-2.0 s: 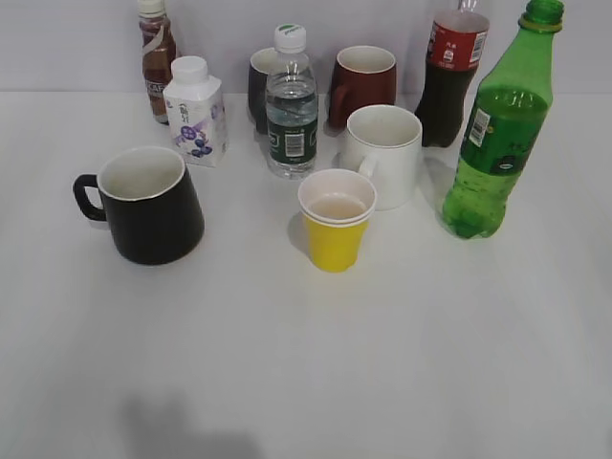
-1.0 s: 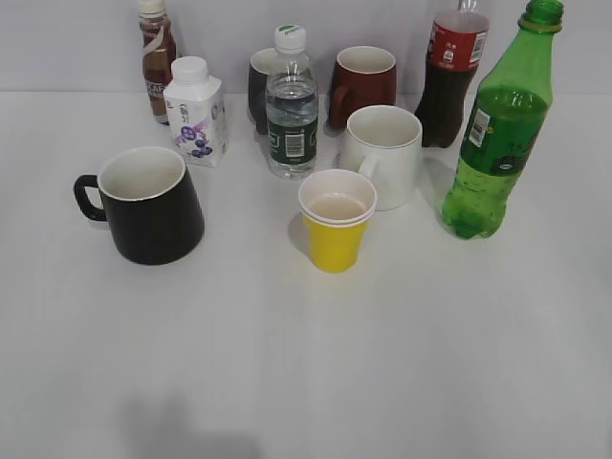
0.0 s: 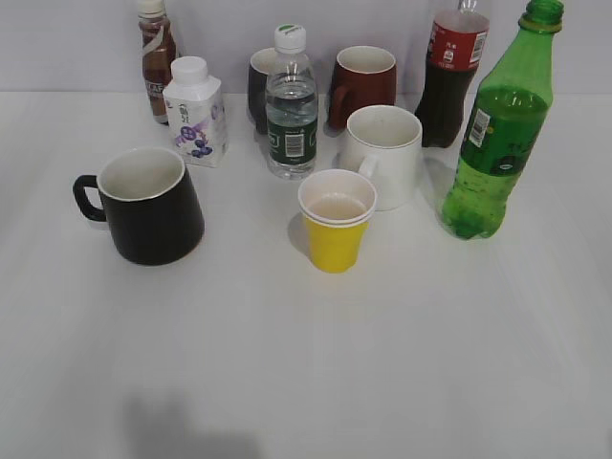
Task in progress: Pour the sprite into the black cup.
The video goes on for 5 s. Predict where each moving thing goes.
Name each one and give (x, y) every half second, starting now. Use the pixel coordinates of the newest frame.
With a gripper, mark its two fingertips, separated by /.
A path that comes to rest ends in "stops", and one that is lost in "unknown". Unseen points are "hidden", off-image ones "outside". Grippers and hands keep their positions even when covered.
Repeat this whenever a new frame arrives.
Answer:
black mug: (147, 205) (147, 205) (149, 203) (151, 201) (153, 189) (157, 172) (149, 152) (137, 133) (137, 133) (137, 133) (134, 128)
robot's left gripper: outside outside outside/(25, 200) (60, 197)/(87, 204) (106, 168)/(118, 171) (122, 160)/(127, 161) (90, 102)/(95, 104) (82, 92)/(87, 94) (82, 92)/(87, 94) (82, 92)/(87, 94) (79, 87)/(84, 89)
robot's right gripper: outside outside outside outside outside outside outside outside (544, 210)/(598, 207) (494, 217)/(552, 208) (461, 142)/(523, 133)

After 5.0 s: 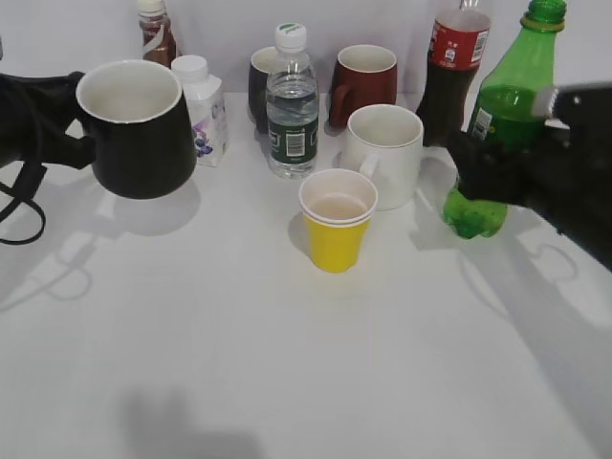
black mug: (134, 128) (146, 137) (209, 179) (238, 197) (249, 208) (249, 211) (244, 214) (244, 215) (244, 216) (227, 184) (209, 157)
green Sprite bottle: (502, 130) (501, 124) (436, 78) (397, 73) (389, 65) (383, 56) (376, 48) (377, 36) (377, 34) (389, 49) (427, 50)
robot's left gripper: (79, 87)/(84, 89) (83, 90)/(88, 93) (171, 117)/(176, 121) (193, 139)/(198, 142) (206, 150)/(211, 153) (201, 146)/(206, 150) (195, 148)/(200, 152) (195, 149)/(200, 153) (195, 149)/(200, 153) (182, 132)/(187, 135) (166, 104)/(171, 107)
robot's right gripper: (461, 142)/(523, 133) (455, 129)/(495, 115) (383, 91)/(413, 40) (362, 90)/(371, 30) (353, 91)/(351, 33) (351, 75)/(343, 18) (344, 64)/(333, 7) (348, 51)/outside (350, 52)/outside (349, 88)/(354, 31) (365, 37)/(407, 4)

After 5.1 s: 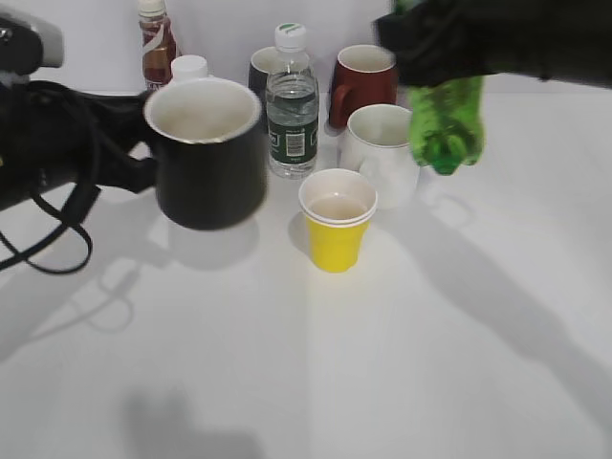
black mug: (204, 152) (161, 156) (170, 196) (166, 205) stops
green Sprite bottle: (442, 48) (517, 67) (516, 77) (516, 77) (516, 77) (516, 76) (521, 76) (545, 85) (565, 131) (562, 142) (557, 146)
robot's left gripper: (150, 107)/(155, 109) (110, 131)/(114, 132) (119, 169)/(124, 170) (111, 175)/(120, 177) (107, 172)/(123, 176) (105, 174)/(123, 178) (102, 174)/(122, 179) (76, 154)/(97, 159) (41, 104)/(65, 109) (40, 103)/(64, 108) (22, 77)/(46, 83)
robot's right gripper: (393, 25)/(438, 2) (486, 41)/(530, 36) (478, 52)/(521, 46) (478, 53)/(521, 47) (478, 53)/(521, 47) (478, 52)/(521, 46) (478, 51)/(521, 45) (523, 57)/(567, 55) (520, 129)/(562, 124) (512, 131)/(567, 121) (526, 79)/(588, 66)

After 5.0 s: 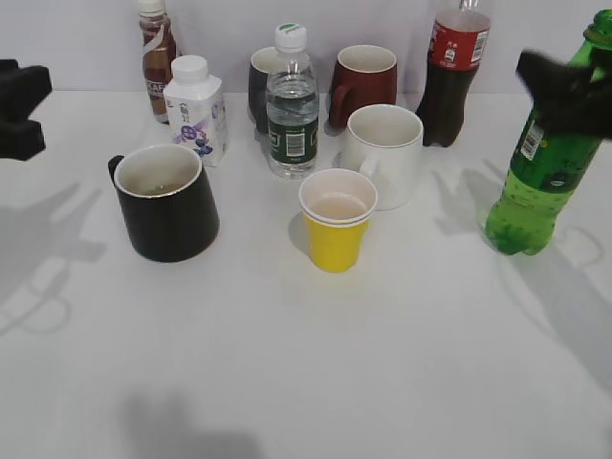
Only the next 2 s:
robot's left gripper: (18, 72)/(43, 78) outside outside stops
robot's right gripper: (532, 65)/(594, 52) outside stops

